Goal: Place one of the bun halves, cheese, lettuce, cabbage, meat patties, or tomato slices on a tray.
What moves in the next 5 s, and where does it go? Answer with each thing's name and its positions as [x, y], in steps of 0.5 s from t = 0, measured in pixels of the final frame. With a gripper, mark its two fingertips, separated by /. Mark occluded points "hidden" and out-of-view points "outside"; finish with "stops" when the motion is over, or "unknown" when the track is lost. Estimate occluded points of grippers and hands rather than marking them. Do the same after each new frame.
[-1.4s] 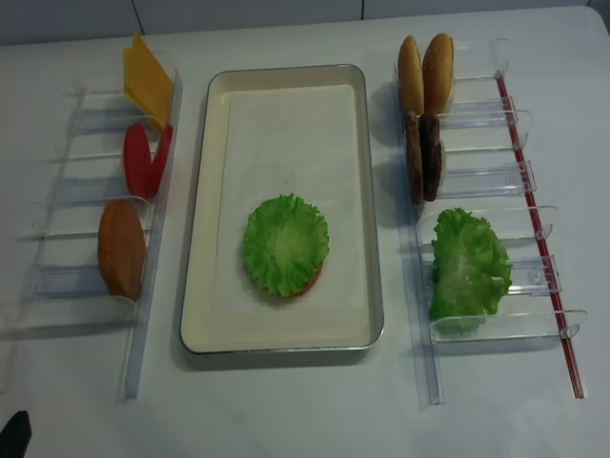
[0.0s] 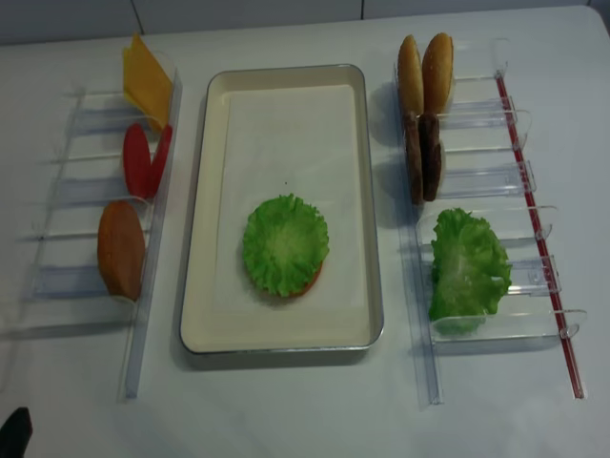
red tomato slice: [159, 161] [159, 161] [159, 161] [159, 161] [157, 161] [156, 161] [154, 156] [156, 128] [171, 102] [206, 179] [267, 230]
black robot gripper: [21, 408]/[27, 409] [62, 310]/[70, 310] [103, 212]/[113, 211] [146, 145]/[158, 141] [150, 151]/[159, 147] [153, 157]/[160, 153] [155, 157]/[161, 153] [157, 124]/[163, 120] [174, 101]/[178, 98] [209, 177]/[206, 180] [270, 226]/[266, 232]

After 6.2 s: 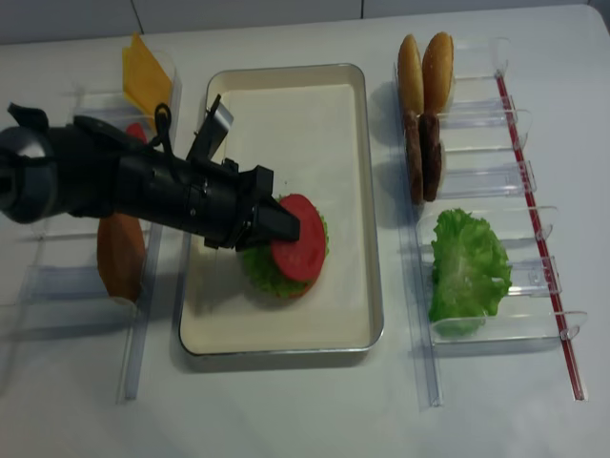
red tomato slice: [297, 238] [295, 233] [293, 231] [292, 234] [289, 237] [287, 239] stops
black robot gripper: [298, 230]/[295, 236] [296, 226]/[292, 232] [293, 224]/[289, 230] [292, 227]/[288, 233] [290, 229]/[286, 236] [286, 231]/[277, 241] [272, 225]/[254, 237] [229, 223]/[213, 237] [168, 235]/[156, 252] [96, 264]/[89, 283] [3, 327]/[2, 352]

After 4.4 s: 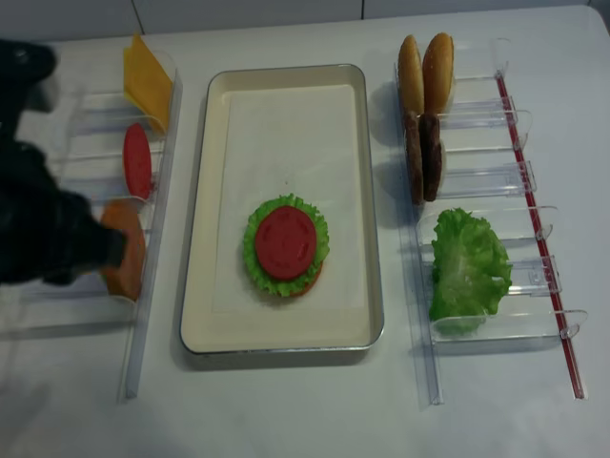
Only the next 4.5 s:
black robot gripper: [124, 244]/[115, 262] [23, 313]/[21, 337] outside [17, 419]/[50, 436] [18, 418]/[45, 432] [19, 417]/[36, 425] [20, 415]/[28, 418] stops

